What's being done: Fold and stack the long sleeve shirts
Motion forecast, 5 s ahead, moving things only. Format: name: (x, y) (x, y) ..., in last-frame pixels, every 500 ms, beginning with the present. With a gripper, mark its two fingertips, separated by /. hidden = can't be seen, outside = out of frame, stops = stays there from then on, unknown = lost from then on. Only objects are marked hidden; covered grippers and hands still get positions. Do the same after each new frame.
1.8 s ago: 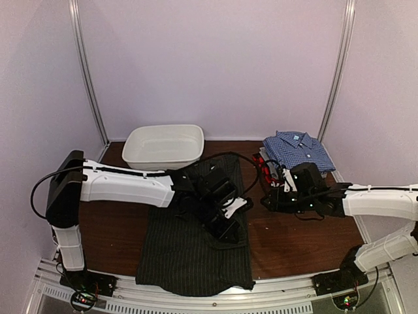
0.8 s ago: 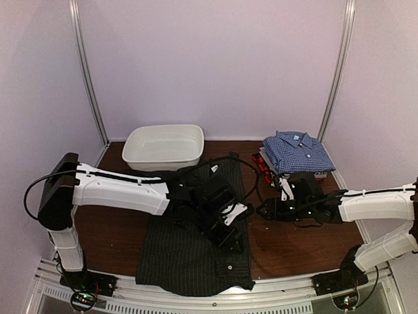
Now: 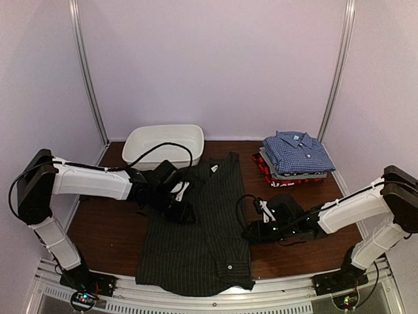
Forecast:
dark pinstriped long sleeve shirt: (189, 223) (195, 225) (198, 226) stops
white plastic tub: (163, 147) (163, 147) (154, 147) (144, 147) (136, 147) (131, 147) stops
left gripper: (192, 223)/(195, 220) (182, 183)/(184, 180) (185, 173)/(186, 169) (188, 162)/(189, 158) (191, 151)/(192, 148) (197, 142)/(198, 138) (203, 170)/(205, 166) (212, 195)/(214, 193) (213, 182)/(215, 180) (205, 164)/(206, 161) (207, 169)/(210, 165)
right gripper: (242, 237)/(242, 234) (254, 240)/(254, 237) (255, 234)/(254, 230) (255, 228)/(254, 223) (256, 222)/(253, 217) (256, 222)/(253, 217) (246, 226)/(243, 220) (232, 237)/(230, 232) (226, 244)/(224, 240) stops

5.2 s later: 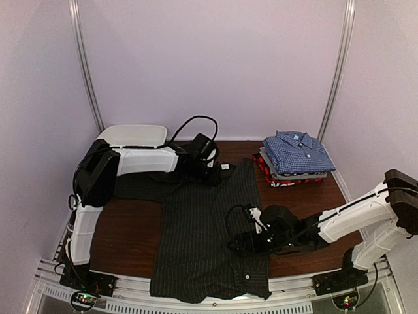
dark pinstriped long sleeve shirt: (201, 228) (202, 229) (202, 229) (202, 227) (202, 226) (202, 226) (202, 226) (202, 220) stops
left gripper: (217, 185)/(221, 181) (216, 180)/(218, 176) (216, 172)/(218, 170) (211, 159)/(213, 157) (205, 152)/(208, 147) (196, 161)/(199, 156) (183, 192)/(185, 189) (164, 201)/(166, 198) (116, 195)/(124, 187) (98, 195)/(109, 185) (96, 194)/(106, 185)
right gripper: (229, 249)/(228, 245) (231, 249)/(230, 245) (231, 249)/(230, 245) (231, 249)/(230, 245) (232, 249)/(231, 245) (233, 232)/(232, 228) (234, 194)/(232, 190) (228, 187)/(227, 183) (224, 180)/(222, 175) (232, 169)/(224, 159) (257, 163)/(246, 147)

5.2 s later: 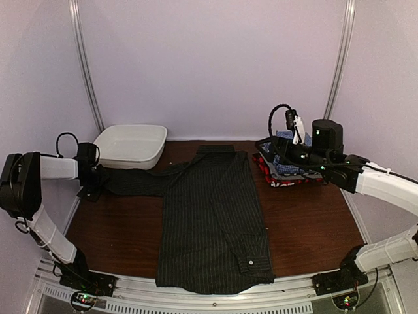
dark pinstriped long sleeve shirt: (202, 218) (202, 218) (204, 219) (209, 222) stops
left gripper: (95, 193)/(104, 184) (100, 186)/(105, 182) (126, 185)/(128, 182) (180, 214)/(183, 211) (173, 215)/(175, 208) (150, 212)/(152, 203) (145, 211)/(148, 204) (146, 208)/(149, 204) (161, 197)/(163, 195) (189, 188)/(191, 185) (199, 194)/(200, 192)
right gripper: (267, 161)/(255, 143) (279, 160)/(266, 141) (285, 164)/(272, 145) (287, 168)/(274, 148) (285, 172)/(272, 154) (283, 176)/(271, 158) (282, 178)/(270, 161) (281, 179)/(269, 162) (272, 184)/(260, 167) (251, 197)/(239, 181) (235, 198)/(227, 185)

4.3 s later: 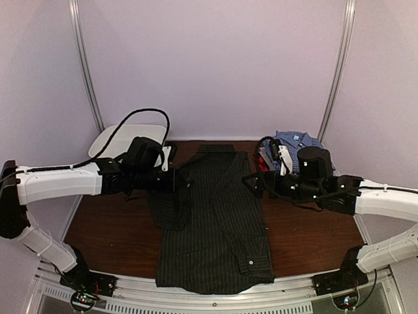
left gripper: (186, 186)/(187, 183) (196, 192)/(197, 190) (206, 199)/(207, 196) (211, 206)/(212, 203) (215, 213)/(217, 210) (215, 218)/(216, 214) (191, 205)/(193, 200) (167, 192)/(169, 186) (163, 182)/(165, 177) (175, 176)/(177, 172) (182, 169)/(185, 165)
right gripper: (257, 196)/(242, 179) (240, 198)/(231, 183) (224, 199)/(219, 187) (221, 204)/(218, 195) (223, 209)/(221, 203) (225, 211)/(223, 207) (228, 194)/(226, 190) (231, 178)/(230, 174) (225, 181)/(223, 177) (210, 202)/(209, 198) (200, 216)/(199, 212)

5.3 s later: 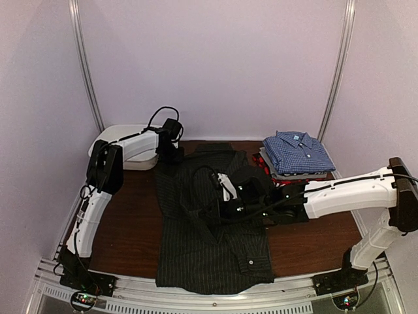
dark pinstriped long sleeve shirt: (211, 218) (211, 218) (211, 218) (214, 218) (216, 218) (216, 219) (215, 219) (215, 219) (215, 218) (220, 212) (219, 214)
left gripper: (180, 162)/(183, 160) (182, 154)/(186, 152) (175, 139)/(178, 136) (169, 194)/(171, 190) (163, 238)/(166, 234) (160, 261)/(163, 257) (156, 280)/(160, 276) (158, 285)/(161, 282) (163, 278)/(165, 275) (175, 268)/(177, 266) (171, 264)/(174, 262)
right gripper: (201, 215)/(199, 212) (204, 209)/(203, 206) (233, 180)/(232, 176) (261, 171)/(260, 167) (270, 175)/(270, 171) (266, 184)/(265, 180) (257, 194)/(257, 190) (251, 189)/(251, 185) (249, 161)/(249, 157) (265, 134)/(264, 130) (247, 176)/(246, 173)

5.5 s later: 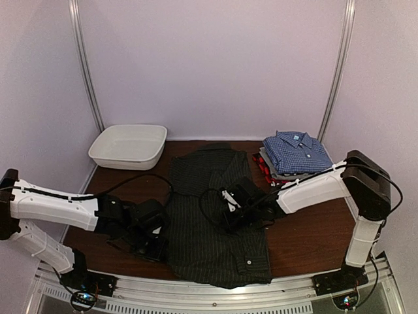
dark pinstriped long sleeve shirt: (217, 217) (208, 199) (206, 200) (207, 201) (207, 201) (207, 201) (207, 202) (207, 202) (207, 203) stops
left gripper: (165, 262)/(168, 259) (162, 238)/(165, 236) (152, 250)/(155, 248) (155, 251)/(158, 247) (184, 248)/(188, 245) (190, 250)/(193, 247) (193, 251)/(196, 249) (192, 252)/(196, 249) (185, 254)/(188, 251) (172, 257)/(175, 254) (159, 260)/(162, 257)
right gripper: (223, 228)/(221, 225) (210, 204)/(209, 201) (213, 199)/(212, 196) (214, 193)/(212, 189) (217, 197)/(216, 193) (216, 204)/(215, 200) (215, 209)/(214, 205) (216, 210)/(215, 206) (211, 221)/(209, 217) (201, 239)/(199, 236) (192, 258)/(189, 255)

